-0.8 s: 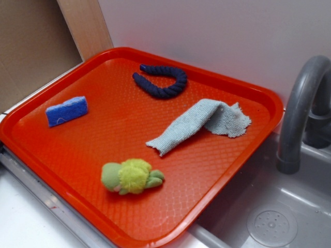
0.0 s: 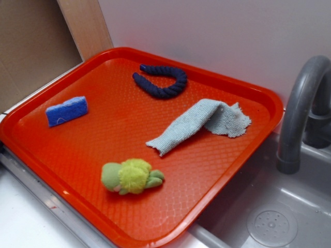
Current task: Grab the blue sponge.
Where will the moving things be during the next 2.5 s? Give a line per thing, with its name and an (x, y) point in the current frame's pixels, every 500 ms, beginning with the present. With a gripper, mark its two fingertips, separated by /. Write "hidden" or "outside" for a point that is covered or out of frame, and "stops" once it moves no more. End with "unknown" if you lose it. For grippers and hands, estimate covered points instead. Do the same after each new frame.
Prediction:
blue sponge: (67, 111) (67, 111) (67, 111) (69, 111) (63, 96) (43, 52)
robot's right gripper: outside (34, 81)/(37, 93) (51, 102)/(59, 116) (59, 114)/(65, 124) (53, 103)/(58, 111) (22, 56)/(33, 63)

